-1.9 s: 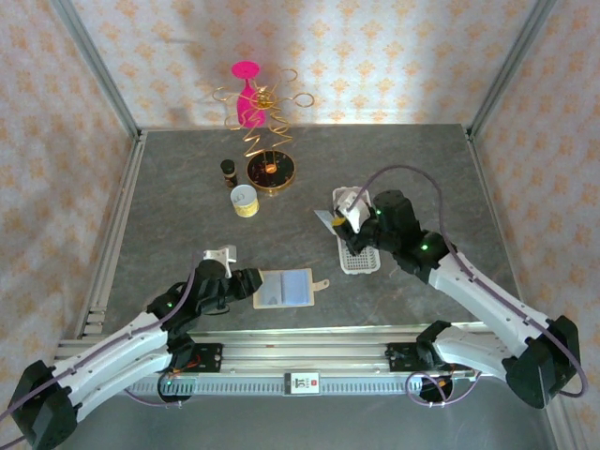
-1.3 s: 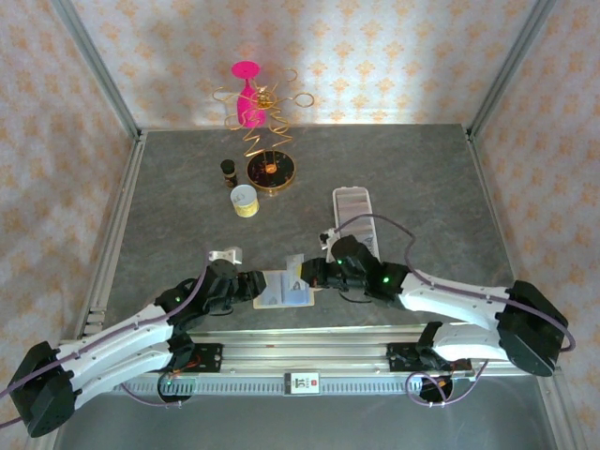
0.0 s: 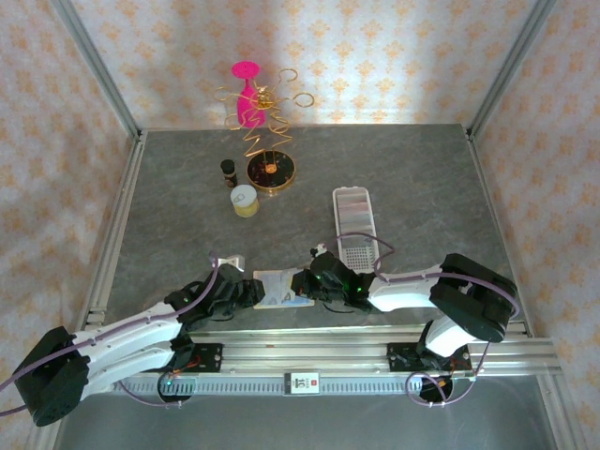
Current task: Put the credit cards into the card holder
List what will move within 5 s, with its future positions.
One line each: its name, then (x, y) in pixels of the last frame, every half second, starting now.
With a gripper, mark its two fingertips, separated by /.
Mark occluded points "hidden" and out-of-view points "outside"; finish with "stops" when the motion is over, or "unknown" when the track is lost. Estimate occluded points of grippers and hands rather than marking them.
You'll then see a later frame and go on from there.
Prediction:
robot's right gripper: (292, 282)/(292, 282) (292, 283)/(292, 283) (289, 285)/(289, 285) (289, 283)/(289, 283) (288, 285)/(288, 285) (287, 286)/(289, 287) (290, 287)/(291, 287) (287, 287)/(287, 287) stops

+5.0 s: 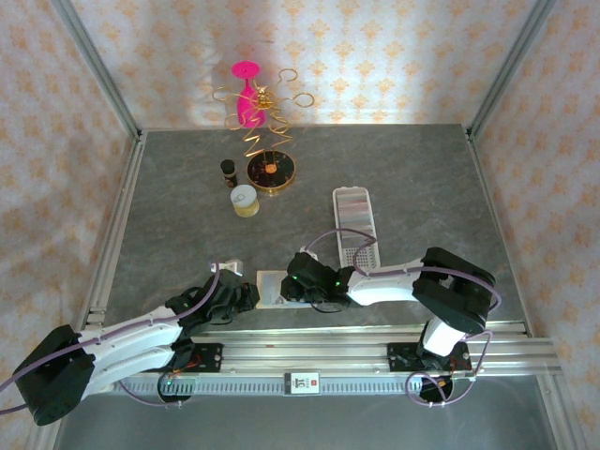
robot's right gripper: (284, 289)/(289, 289) (276, 289)/(282, 290) (287, 283)/(294, 284) (297, 290)/(305, 291) (297, 290)/(307, 292) (299, 294)/(310, 296) (292, 293)/(303, 295) (281, 291)/(291, 293) (269, 289)/(278, 291) (282, 284)/(295, 287) (295, 292)/(310, 294)

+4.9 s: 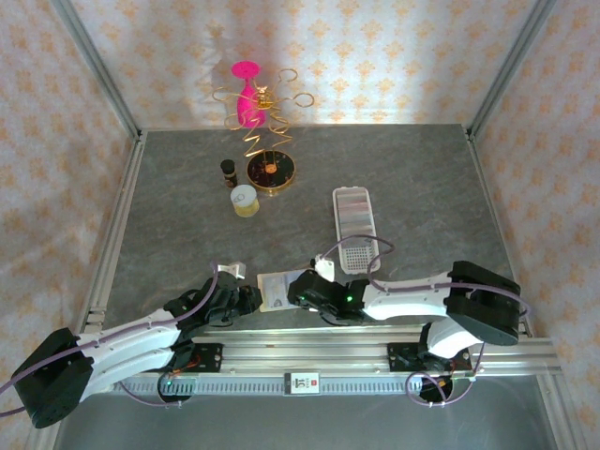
robot's left gripper: (258, 296)/(262, 295) (258, 296)/(262, 295) (259, 296)/(262, 295) (259, 295)/(262, 294) (258, 294)/(262, 293) (248, 286)/(253, 284) (259, 283)/(262, 282) (263, 284)/(265, 284) stops
robot's right gripper: (294, 290)/(308, 292) (285, 291)/(301, 293) (276, 292)/(291, 294) (268, 292)/(281, 294) (255, 287)/(268, 289) (279, 244)/(295, 238) (346, 251)/(349, 227) (363, 249)/(360, 224) (358, 245)/(354, 221) (357, 238)/(355, 226) (358, 235)/(357, 230)

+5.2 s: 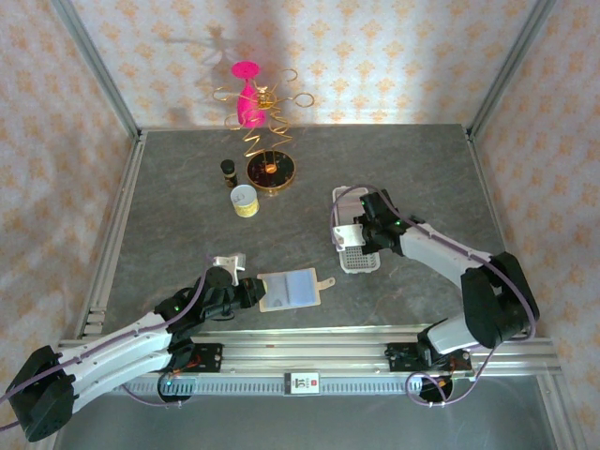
silver credit card: hidden hidden hidden (320, 240) (309, 257) (297, 274) (292, 282) (293, 285) (294, 287) (292, 288) (289, 289)
robot's left gripper: (264, 284)/(266, 284) (258, 279)/(261, 279) (256, 280)/(264, 278) (265, 291)/(272, 290) (265, 291)/(273, 290) (261, 297)/(269, 296) stops
robot's right gripper: (358, 234)/(357, 230) (356, 232)/(356, 232) (342, 226)/(342, 225) (320, 252)/(320, 252) (299, 281)/(299, 281) (295, 280)/(295, 280) (296, 281)/(297, 281) (295, 283)/(295, 283) (298, 285)/(298, 285) (295, 288)/(295, 288) (290, 287)/(290, 287)

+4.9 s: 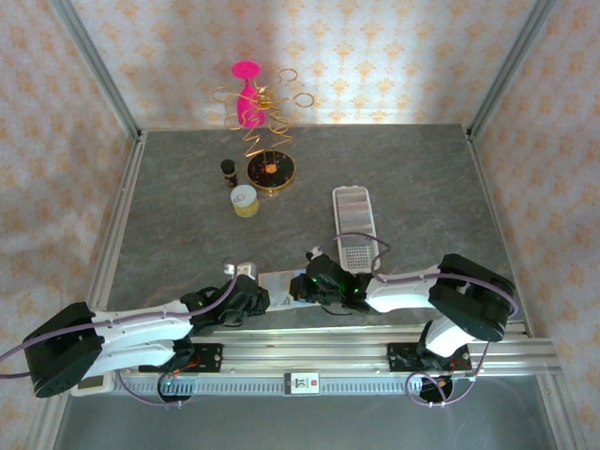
silver credit card: (290, 289) (287, 289) (286, 289) (285, 289) (283, 289) (281, 290) stops
robot's right gripper: (291, 287)/(291, 287) (289, 287)/(296, 288) (285, 286)/(290, 286) (288, 287)/(292, 287) (280, 288)/(285, 288) (292, 287)/(301, 287) (296, 292)/(306, 293) (293, 293)/(303, 294) (286, 292)/(297, 293) (288, 291)/(299, 292) (293, 294)/(305, 295)

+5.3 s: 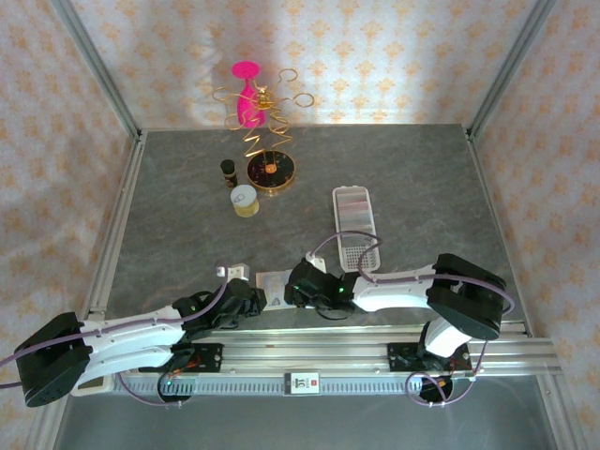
robot's left gripper: (258, 296)/(264, 295) (258, 296)/(264, 295) (258, 296)/(263, 295) (257, 296)/(263, 295) (257, 295)/(263, 294) (257, 295)/(263, 294) (256, 294)/(264, 293) (246, 289)/(254, 287) (236, 283)/(246, 279) (253, 280)/(262, 279) (262, 284)/(269, 283)
robot's right gripper: (290, 293)/(302, 294) (281, 292)/(293, 294) (276, 290)/(287, 292) (276, 290)/(285, 292) (279, 293)/(287, 294) (288, 290)/(289, 290) (284, 289)/(290, 290) (267, 288)/(276, 289) (267, 255)/(276, 252) (334, 221)/(341, 207) (363, 238)/(364, 212)

